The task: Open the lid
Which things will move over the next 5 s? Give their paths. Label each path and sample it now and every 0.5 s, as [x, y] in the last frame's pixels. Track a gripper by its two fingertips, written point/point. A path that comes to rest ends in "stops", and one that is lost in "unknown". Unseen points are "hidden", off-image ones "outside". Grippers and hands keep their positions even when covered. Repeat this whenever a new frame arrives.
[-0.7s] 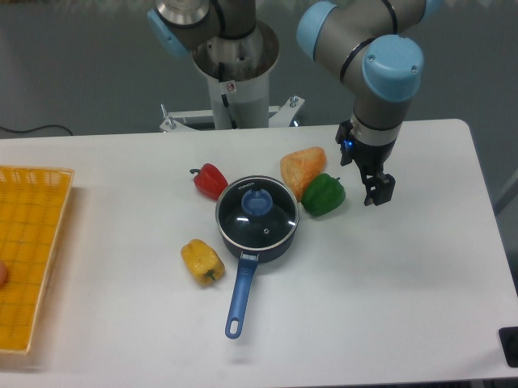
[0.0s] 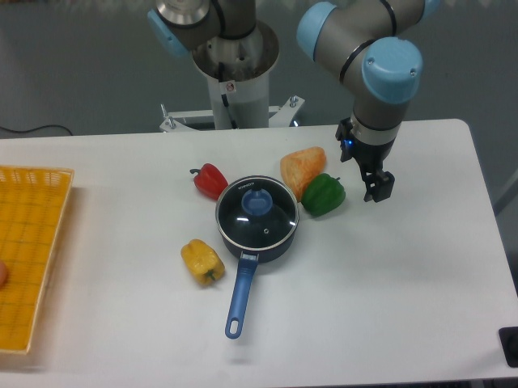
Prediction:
gripper: [369, 197]/[347, 161] [363, 194]/[336, 161] [343, 198]/[303, 176] [305, 205]/[261, 194] [300, 209]/[256, 202] [292, 212]/[249, 205] [286, 213]/[243, 206] [283, 212]/[241, 204] [283, 210]/[240, 202] stops

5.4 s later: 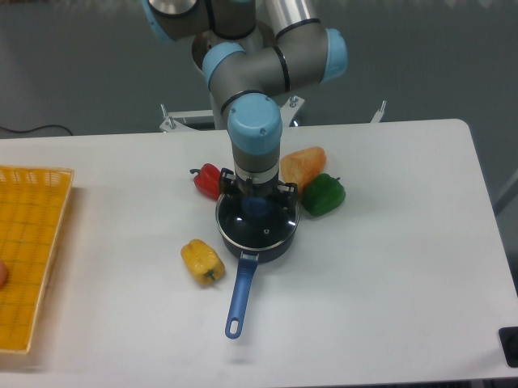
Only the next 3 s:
glass pot lid with blue knob: [257, 213] [257, 213] [257, 213] [259, 217] [263, 224] [272, 227] [290, 226]
gripper: [279, 210]/[239, 201] [276, 209]/[242, 201] [272, 210]/[242, 203] [274, 209]/[243, 200] [279, 223]/[250, 211] [284, 225]/[258, 211] [302, 226]/[279, 208]

